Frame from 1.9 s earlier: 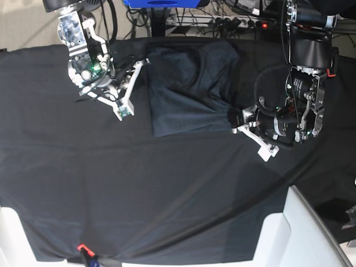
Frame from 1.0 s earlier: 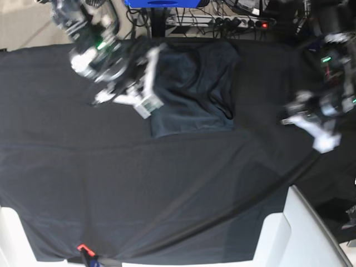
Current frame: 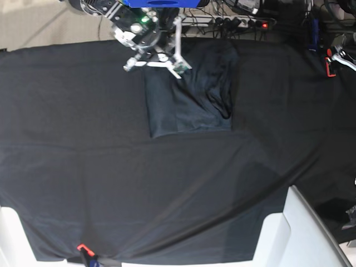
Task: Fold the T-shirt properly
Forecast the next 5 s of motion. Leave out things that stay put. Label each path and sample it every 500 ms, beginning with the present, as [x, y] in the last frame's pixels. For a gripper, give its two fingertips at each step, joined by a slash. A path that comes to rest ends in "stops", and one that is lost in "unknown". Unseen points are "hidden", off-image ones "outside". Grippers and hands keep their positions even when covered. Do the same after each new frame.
robot's left gripper: [334, 66]/[334, 66] [331, 70]/[331, 71] [325, 66]/[324, 66] [298, 82]/[298, 82] [297, 61]/[297, 61] [289, 77]/[289, 77] [267, 130]/[266, 130] [264, 144]/[246, 139] [255, 135]/[255, 134] [293, 78]/[293, 78] [304, 81]/[304, 81]
robot's right gripper: [169, 55]/[168, 55] [167, 57]/[166, 58] [204, 98]/[203, 98] [228, 104]/[217, 117] [218, 130]/[205, 148] [233, 121]/[222, 140] [144, 120]/[126, 128] [135, 111]/[115, 119] [152, 85]/[133, 94] [163, 67]/[163, 67] [159, 67]/[159, 67]

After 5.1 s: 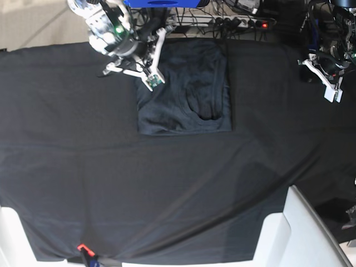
dark blue T-shirt: [185, 87] [183, 87] [182, 87] [182, 87] [182, 87] [182, 87] [182, 87] [182, 87] [190, 87] [196, 88] [200, 89]
robot's left gripper: [304, 80]/[304, 80] [294, 75]/[294, 75] [292, 72]/[292, 72] [275, 81]/[274, 81] [257, 92]/[237, 90] [224, 78]/[202, 73] [219, 85]/[197, 82] [209, 82]/[206, 82] [229, 89]/[226, 88] [230, 94]/[228, 91] [233, 96]/[232, 92]
robot's right gripper: [157, 65]/[156, 65] [154, 98]/[154, 98] [139, 99]/[139, 99] [150, 107]/[150, 107] [149, 99]/[149, 100] [149, 91]/[149, 91] [145, 90]/[145, 90] [145, 91]/[145, 91] [146, 93]/[146, 93] [141, 95]/[141, 95] [133, 103]/[132, 103]

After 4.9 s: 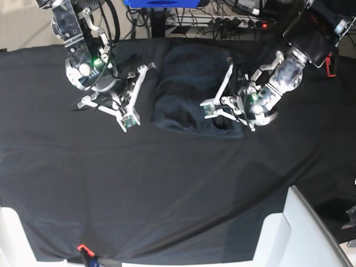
dark blue T-shirt: [200, 89] [200, 90] [190, 91] [181, 95] [173, 99] [169, 100] [168, 101] [168, 102] [170, 104] [168, 104] [166, 104]
robot's left gripper: [231, 95]/[230, 90] [230, 97]/[230, 93] [211, 103]/[211, 99] [193, 113]/[194, 109] [191, 129]/[192, 125] [189, 127]/[190, 123] [187, 127]/[188, 123] [187, 129]/[188, 124] [183, 132]/[184, 128] [170, 138]/[171, 134] [162, 139]/[163, 135]
robot's right gripper: [133, 102]/[133, 102] [133, 105]/[133, 105] [107, 113]/[107, 113] [104, 122]/[104, 122] [96, 123]/[96, 123] [96, 132]/[96, 132] [98, 120]/[98, 120] [117, 101]/[117, 101] [128, 96]/[128, 96] [132, 80]/[132, 80] [131, 78]/[131, 78]

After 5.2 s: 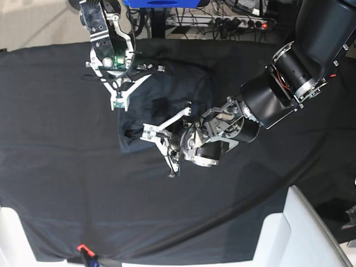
dark blue T-shirt: [165, 105] [165, 105] [167, 106] [169, 108] [172, 110] stops
robot's left gripper: [162, 139]/[163, 135] [162, 139]/[163, 134] [167, 139]/[168, 135] [173, 140]/[174, 136] [173, 156]/[179, 129] [168, 184]/[178, 148] [177, 194]/[181, 156] [249, 168]/[230, 137] [297, 87]/[297, 87] outside outside
robot's right gripper: [131, 79]/[131, 79] [131, 79]/[131, 79] [131, 81]/[131, 81] [130, 84]/[130, 84] [130, 84]/[130, 84] [130, 84]/[130, 83] [130, 84]/[129, 84] [88, 83]/[87, 83] [69, 77]/[69, 77] outside outside

